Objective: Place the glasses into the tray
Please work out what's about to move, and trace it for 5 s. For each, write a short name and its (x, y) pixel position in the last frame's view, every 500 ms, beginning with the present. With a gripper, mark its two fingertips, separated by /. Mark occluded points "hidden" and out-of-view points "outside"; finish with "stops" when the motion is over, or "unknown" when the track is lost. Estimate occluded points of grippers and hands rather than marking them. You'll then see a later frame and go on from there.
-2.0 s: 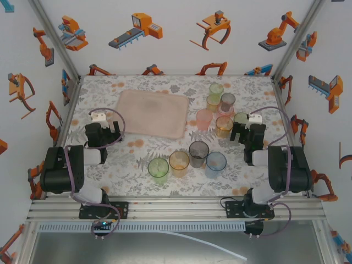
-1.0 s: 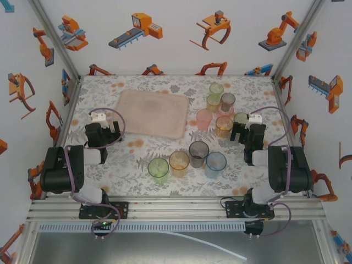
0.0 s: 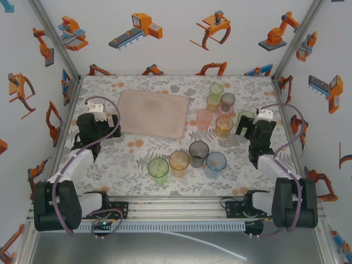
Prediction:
tall green glass: (158, 170) (158, 170) (158, 170) (158, 170) (158, 170) (158, 170) (158, 170) (158, 170) (157, 169) (156, 167) (151, 156)
robot's left gripper: (99, 120)/(118, 120) (97, 113)/(117, 114) (116, 119)/(133, 127) (130, 128)/(144, 140) (144, 138)/(156, 152) (150, 141)/(160, 156) (154, 145)/(161, 157) (157, 147)/(162, 156) (158, 151)/(161, 155) (158, 151)/(159, 153) (151, 145)/(152, 146)
robot's right gripper: (245, 119)/(264, 124) (249, 118)/(267, 126) (233, 106)/(248, 114) (222, 112)/(237, 115) (222, 115)/(237, 118) (227, 117)/(242, 120) (230, 117)/(246, 121) stops

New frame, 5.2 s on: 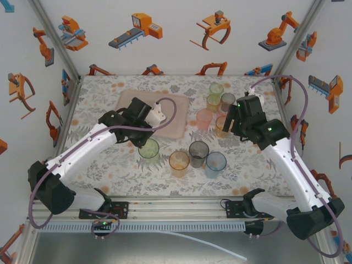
tall green glass: (150, 151) (153, 133) (157, 114) (162, 97) (170, 96) (175, 97) stops
robot's left gripper: (149, 136)/(150, 137) (148, 122)/(150, 123) (152, 101)/(154, 101) (159, 84)/(161, 85) (167, 82)/(168, 82) (173, 85)/(174, 86) (173, 82)/(176, 84) (172, 81)/(179, 85) (168, 77)/(180, 85) (163, 71)/(179, 80) (135, 75)/(153, 86)
robot's right gripper: (231, 117)/(247, 121) (231, 117)/(246, 121) (231, 116)/(247, 120) (233, 116)/(248, 120) (232, 118)/(248, 121) (231, 118)/(247, 121) (229, 118)/(245, 121) (229, 118)/(245, 121) (224, 118)/(239, 120) (217, 123)/(231, 124) (202, 132)/(214, 131)

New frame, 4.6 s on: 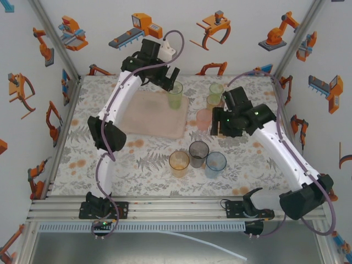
tall smoky grey glass: (199, 154) (199, 154) (199, 154) (199, 153) (198, 151) (197, 148) (196, 142) (193, 132) (183, 119) (175, 110) (175, 107)
robot's left gripper: (161, 71)/(176, 80) (131, 79)/(149, 90) (127, 99)/(145, 109) (127, 99)/(144, 108) (126, 98)/(143, 108) (126, 98)/(143, 108) (124, 98)/(142, 107) (124, 97)/(142, 106) (123, 97)/(141, 106) stops
robot's right gripper: (214, 124)/(227, 125) (201, 133)/(213, 131) (203, 135)/(214, 133) (203, 135)/(211, 134) (204, 135)/(208, 134) (206, 134)/(206, 134) (205, 128)/(205, 128) (203, 116)/(203, 116) (190, 100)/(191, 100) (181, 97)/(181, 97) (182, 91)/(182, 91)

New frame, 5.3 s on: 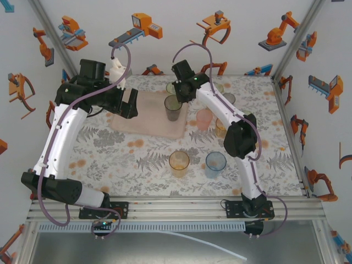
robot's left gripper: (120, 96)/(139, 104) (120, 96)/(138, 104) (119, 95)/(138, 104) (119, 96)/(137, 104) (119, 96)/(137, 104) (119, 96)/(137, 104) (118, 96)/(137, 104) (119, 95)/(137, 103) (116, 95)/(135, 102) (112, 93)/(131, 100) (111, 93)/(130, 100)
robot's right gripper: (181, 94)/(181, 94) (180, 93)/(180, 92) (179, 93)/(180, 93) (178, 94)/(181, 94) (176, 95)/(183, 93) (179, 89)/(187, 87) (186, 123)/(195, 122) (179, 144)/(187, 142) (182, 146)/(190, 143) (183, 147)/(188, 146) (185, 146)/(186, 145)

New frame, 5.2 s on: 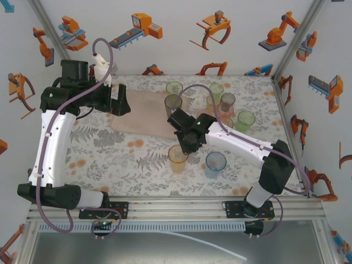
tall amber glass: (178, 158) (175, 140) (174, 128) (174, 124) stops
robot's right gripper: (185, 144)/(186, 144) (181, 124)/(182, 124) (182, 111)/(183, 111) (181, 110)/(182, 110) (180, 107)/(181, 107) (180, 110)/(181, 109) (178, 110)/(182, 109) (177, 110)/(184, 109) (193, 111)/(202, 109) (228, 149)/(237, 150) (223, 155)/(232, 155)

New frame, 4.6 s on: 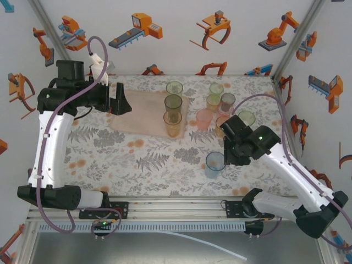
tall blue glass: (215, 165) (215, 165) (214, 165) (211, 162) (209, 157) (207, 151) (192, 143) (173, 131) (154, 113) (152, 109) (147, 109)
robot's left gripper: (113, 93)/(130, 98) (113, 93)/(130, 98) (112, 93)/(130, 98) (112, 93)/(130, 98) (110, 93)/(129, 99) (96, 92)/(117, 94) (90, 93)/(111, 93) (88, 93)/(110, 93) (92, 92)/(112, 93) (113, 89)/(132, 94) (123, 89)/(141, 94)
robot's right gripper: (228, 153)/(237, 153) (222, 154)/(231, 155) (221, 154)/(228, 154) (223, 153)/(224, 153) (221, 149)/(223, 149) (218, 141)/(220, 141) (205, 132)/(207, 131) (181, 114)/(183, 114) (163, 100)/(164, 99) (160, 95)/(161, 95) (155, 96)/(156, 96)

